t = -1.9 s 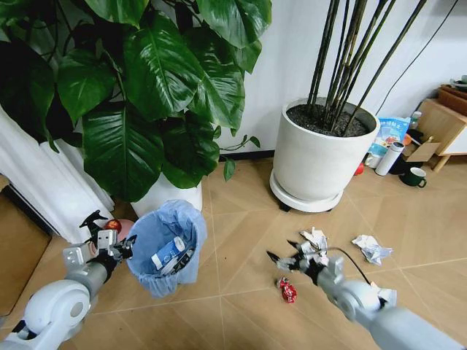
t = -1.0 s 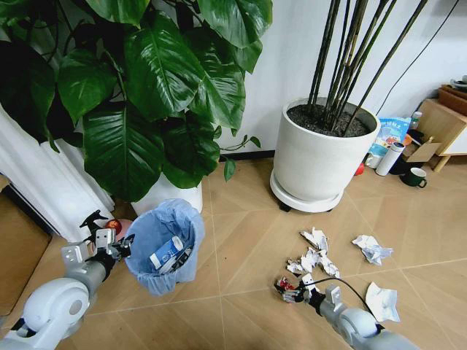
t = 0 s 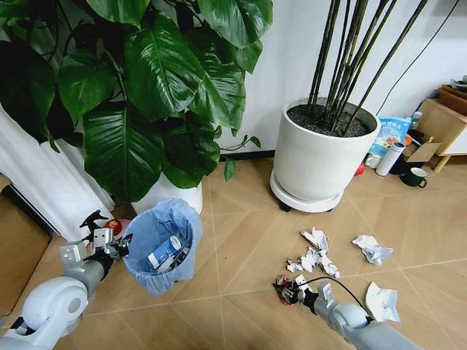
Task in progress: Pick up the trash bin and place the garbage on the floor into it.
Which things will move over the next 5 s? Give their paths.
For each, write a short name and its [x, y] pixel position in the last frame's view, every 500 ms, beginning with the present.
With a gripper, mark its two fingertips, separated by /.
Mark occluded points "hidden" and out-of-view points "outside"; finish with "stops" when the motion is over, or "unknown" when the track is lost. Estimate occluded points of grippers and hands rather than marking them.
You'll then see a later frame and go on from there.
trash bin with blue liner: [163, 246] [165, 248] [167, 252] [170, 252] [174, 253] [171, 250] [170, 246] [170, 245] [167, 245] stops
crushed red can: [285, 290] [277, 267] [229, 217] [207, 238] [185, 258] [176, 262] [174, 260] [174, 258] [170, 259] stops
robot's left gripper: [130, 236]/[130, 236] [133, 237]/[133, 237] [135, 241]/[135, 241] [145, 241]/[145, 241] [145, 240]/[145, 240] [142, 237]/[142, 237] [138, 235]/[138, 235] [137, 234]/[138, 234] [134, 234]/[134, 234] stops
robot's right gripper: [279, 282]/[275, 285] [271, 257]/[267, 261] [225, 211]/[222, 217] [172, 213]/[169, 219] [167, 218]/[163, 231] [193, 203]/[184, 225] [279, 213]/[262, 222] [335, 245]/[313, 245] [340, 256]/[319, 257] [326, 257]/[311, 258] [317, 261]/[313, 261]

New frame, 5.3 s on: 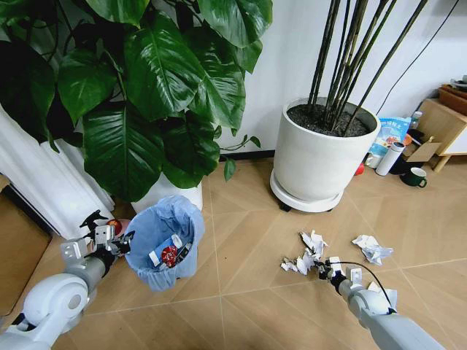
trash bin with blue liner: [165, 243] [166, 244] [169, 247] [172, 251] [174, 254] [175, 251] [174, 246] [172, 243] stops
crushed red can: [169, 256] [171, 257] [173, 260] [175, 264] [177, 266] hidden hidden hidden hidden hidden hidden
large ragged crumpled paper: [306, 254] [293, 241] [255, 223] [219, 206] [190, 209] [182, 233] [182, 251] [179, 249] stops
robot's left gripper: [133, 233]/[133, 233] [134, 234]/[134, 234] [138, 238]/[138, 238] [141, 238]/[141, 238] [143, 242]/[143, 242] [146, 237]/[146, 237] [142, 234]/[143, 234] [139, 233]/[139, 233] stops
robot's right gripper: [315, 261]/[315, 262] [301, 239]/[301, 239] [271, 215]/[271, 215] [233, 195]/[233, 195] [205, 196]/[205, 196] [182, 214]/[182, 215] [196, 205]/[196, 220] [263, 193]/[247, 204] [348, 237]/[325, 237] [392, 278]/[365, 270] [419, 321]/[388, 305]

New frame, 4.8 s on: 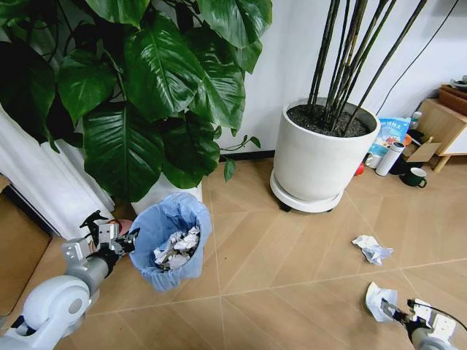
creased white paper sheet: [382, 302] [382, 302] [378, 296] [372, 285] [365, 275] [306, 220] [230, 200] [180, 208] [163, 223] [168, 232] [175, 234]
robot's right gripper: [409, 306]/[380, 293] [415, 319]/[386, 304] [394, 313]/[380, 306] [382, 307]/[382, 306] [374, 288]/[374, 288] [321, 228]/[321, 228] [232, 196]/[232, 196] [170, 204]/[170, 204] [162, 215]/[161, 223] [180, 202]/[178, 224] [171, 199]/[168, 225]

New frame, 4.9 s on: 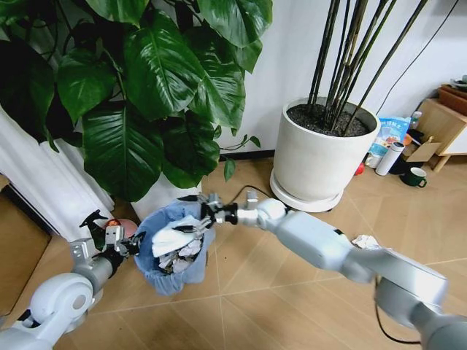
creased white paper sheet: [175, 236] [174, 228] [180, 230] [156, 238] stops
crumpled bluish-white paper: [372, 249] hidden hidden hidden [372, 249] [370, 251] [358, 258] [337, 271] [326, 273] stops
robot's right gripper: [180, 202]/[177, 228] [179, 195]/[177, 220] [203, 191]/[201, 215] [241, 190]/[233, 210] [330, 214]/[309, 222] [369, 246]/[346, 249] [369, 251]/[346, 254] [369, 255]/[346, 259] [364, 274]/[341, 277] [348, 280]/[327, 281] [337, 272]/[329, 272]

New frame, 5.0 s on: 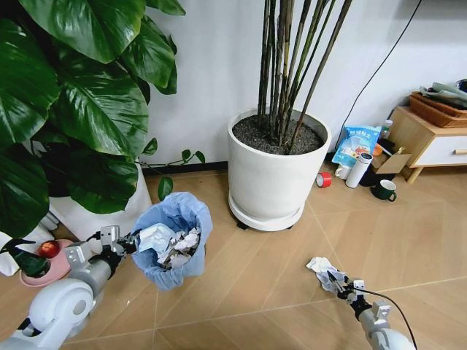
trash bin with blue liner: [172, 241] [172, 243] [182, 250] [189, 255] [190, 254] [190, 254] [189, 252] [185, 247] [174, 248] [163, 248] [154, 248]
large ragged crumpled paper: [180, 249] [180, 251] [188, 259] [196, 265] [196, 264] [196, 263] [195, 261] [191, 257] [181, 256] [171, 256] [164, 255]
creased white paper sheet: [156, 238] [157, 240] [166, 245] [173, 248] [174, 248] [174, 247] [172, 244] [168, 241] [157, 243] [145, 245] [137, 246]
crumpled bluish-white paper: [326, 273] [325, 275] [302, 246] [273, 222] [227, 218] [193, 219] [190, 243] [186, 235] [174, 236] [163, 237] [155, 237]
robot's left gripper: [139, 231]/[139, 231] [140, 233]/[140, 233] [145, 234]/[145, 234] [160, 240]/[160, 240] [160, 238]/[160, 238] [159, 238]/[159, 238] [158, 236]/[158, 236] [154, 234]/[154, 234] [148, 235]/[148, 235] [133, 238]/[133, 238] [119, 241]/[119, 241]
robot's right gripper: [337, 272]/[329, 272] [334, 274]/[334, 274] [340, 266]/[340, 266] [282, 215]/[282, 215] [233, 213]/[233, 213] [201, 214]/[201, 214] [198, 213]/[196, 221] [229, 204]/[222, 222] [284, 202]/[269, 215] [378, 220]/[353, 222] [394, 238]/[366, 237]

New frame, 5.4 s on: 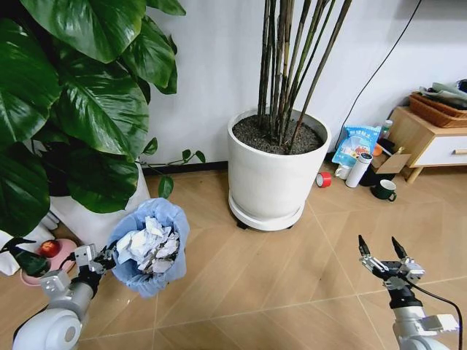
robot's left gripper: [115, 243]/[115, 243] [113, 240]/[113, 240] [112, 240]/[112, 240] [112, 240]/[112, 240] [111, 238]/[111, 238] [111, 238]/[111, 238] [112, 238]/[112, 238] [112, 238]/[112, 238] [112, 238]/[112, 238] [113, 241]/[114, 241] [105, 244]/[105, 244]
robot's right gripper: [390, 238]/[362, 238] [387, 237]/[360, 236] [385, 237]/[359, 237] [384, 237]/[358, 237] [384, 236]/[357, 237] [383, 236]/[356, 236] [381, 236]/[355, 236] [380, 236]/[354, 236] [379, 236]/[353, 236] [377, 236]/[351, 237] [376, 237]/[350, 240]

